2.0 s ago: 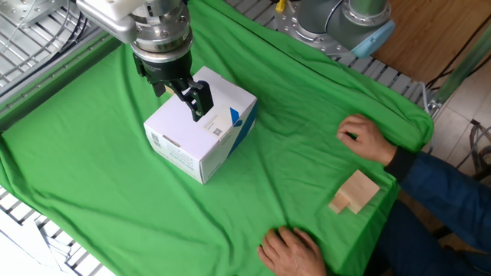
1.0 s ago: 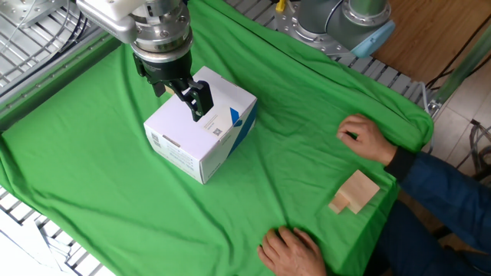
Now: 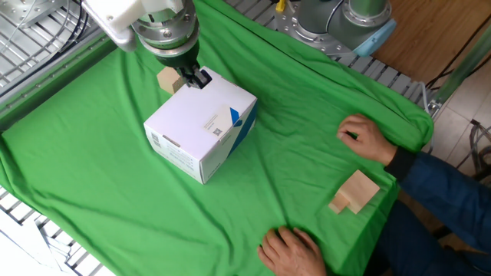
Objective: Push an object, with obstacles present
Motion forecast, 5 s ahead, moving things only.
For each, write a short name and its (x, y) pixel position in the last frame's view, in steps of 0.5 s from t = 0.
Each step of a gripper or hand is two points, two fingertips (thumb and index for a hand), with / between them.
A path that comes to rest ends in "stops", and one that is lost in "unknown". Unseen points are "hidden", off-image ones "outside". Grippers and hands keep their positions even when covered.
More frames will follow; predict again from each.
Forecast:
white and blue cardboard box: (201, 124) (201, 124) (201, 124) (201, 124) (201, 124) (195, 113) (163, 104) (167, 105) (180, 107) stops
hand on the left: (295, 228)/(281, 228) (295, 228)/(281, 228) (295, 228)/(281, 228) (301, 216)/(276, 215) (226, 180)/(193, 185) (218, 165)/(187, 159) (214, 168)/(181, 166) (182, 160)/(147, 158) (211, 162)/(182, 158) (255, 166)/(243, 165) (272, 164)/(261, 159)
hand on the right: (338, 135)/(339, 130) (338, 135)/(339, 130) (338, 135)/(338, 130) (333, 146)/(329, 137) (274, 126)/(266, 109) (261, 119)/(250, 95) (258, 122)/(244, 103) (234, 112)/(223, 95) (240, 111)/(234, 99) (250, 115)/(248, 110) (280, 133)/(279, 127)
gripper: (190, 79)/(190, 79) (186, 73)/(186, 73) (172, 62)/(172, 62) (166, 57)/(165, 57) (164, 53)/(164, 53) (159, 44)/(159, 44) (157, 44)/(156, 43) (158, 46)/(157, 46) (160, 44)/(160, 44) (164, 41)/(163, 41) (173, 38)/(172, 38)

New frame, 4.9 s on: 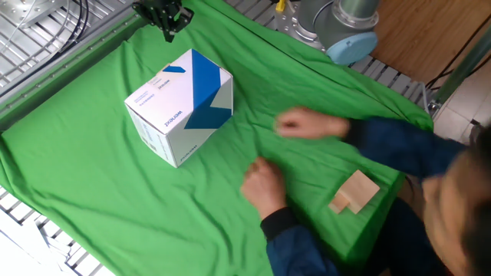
hand on the left: (270, 163)/(259, 159) (281, 168)/(270, 162) stops
hand on the right: (278, 131)/(276, 125) (290, 138)/(288, 133) (292, 140)/(291, 134) stops
gripper: (170, 38)/(170, 38) (176, 37)/(175, 37) (176, 34)/(176, 34) (177, 35)/(176, 35) (174, 47)/(173, 47) (176, 57)/(176, 57) (175, 63)/(175, 63) (180, 66)/(179, 66) (182, 64)/(181, 64) (184, 69)/(184, 69) (179, 73)/(179, 73)

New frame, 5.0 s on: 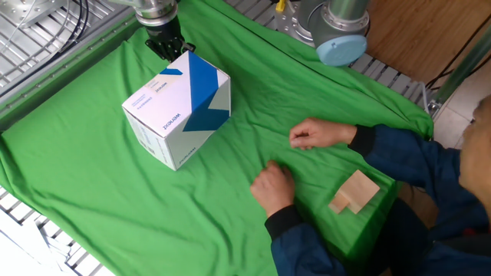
gripper: (180, 72)/(179, 72) (177, 75)/(177, 75) (175, 77)/(174, 77) (173, 78)/(173, 78) (172, 79)/(169, 78) (172, 81)/(163, 79) (168, 85)/(160, 84) (166, 88)/(157, 86) (163, 94)/(151, 92) stops

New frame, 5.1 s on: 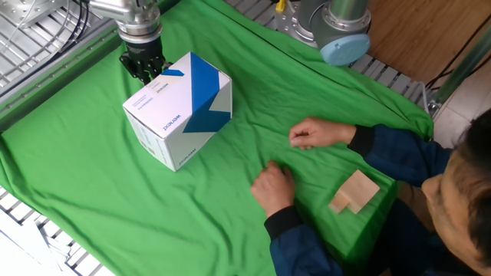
wooden cube: hidden hidden (135, 116) (129, 123) (122, 134) (118, 142) (116, 145) stops
gripper: (161, 94)/(150, 91) (160, 94)/(149, 91) (151, 103)/(141, 99) (140, 112)/(129, 108) (133, 123)/(122, 119) (127, 131)/(116, 128) (130, 128)/(119, 124) (130, 129)/(120, 125) (131, 128)/(120, 125) (130, 130)/(119, 127) (127, 135)/(116, 132)

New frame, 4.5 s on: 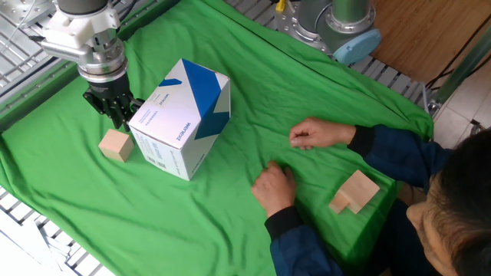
wooden cube: (116, 145) (114, 147) (113, 150) (113, 150) (112, 153) (107, 164) (104, 173) stops
gripper: (130, 129)/(119, 126) (127, 134)/(116, 131) (125, 135)/(114, 132) (125, 134)/(114, 131) (125, 138)/(114, 135) (119, 150)/(108, 147) (117, 160)/(106, 157) (112, 163)/(101, 161) (106, 145)/(96, 146) (110, 133)/(109, 133) (110, 122)/(109, 122)

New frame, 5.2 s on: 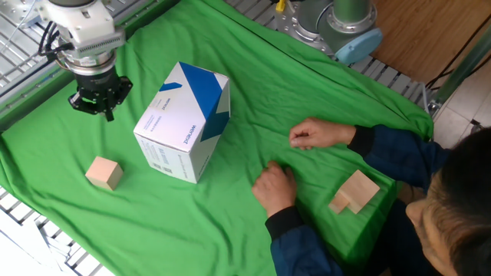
wooden cube: (104, 173) (104, 173) (104, 173) (104, 173) (104, 177) (106, 184) (113, 190) (123, 197) (137, 205) (155, 214) (165, 220)
hand on the left: (288, 168)/(272, 162) (288, 168)/(272, 162) (288, 168)/(272, 162) (288, 168)/(272, 162) (288, 170)/(270, 165) (247, 174)/(218, 179) (228, 172)/(197, 179) (277, 218)/(257, 217) (313, 250)/(300, 245) (316, 250)/(306, 245) outside
hand on the right: (292, 142)/(290, 137) (292, 142)/(290, 137) (292, 142)/(290, 137) (292, 142)/(290, 137) (292, 141)/(290, 137) (292, 140)/(290, 136) (291, 140)/(289, 136) (292, 140)/(290, 136) (291, 139)/(290, 136) (314, 135)/(313, 132) (331, 132)/(330, 128)
gripper: (110, 117)/(109, 118) (114, 117)/(98, 125) (100, 128)/(86, 136) (97, 143)/(83, 152) (100, 157)/(86, 167) (104, 169)/(90, 179) (111, 175)/(97, 186) (120, 181)/(106, 193) (134, 188)/(120, 200) (153, 196)/(139, 208) (168, 203)/(153, 213)

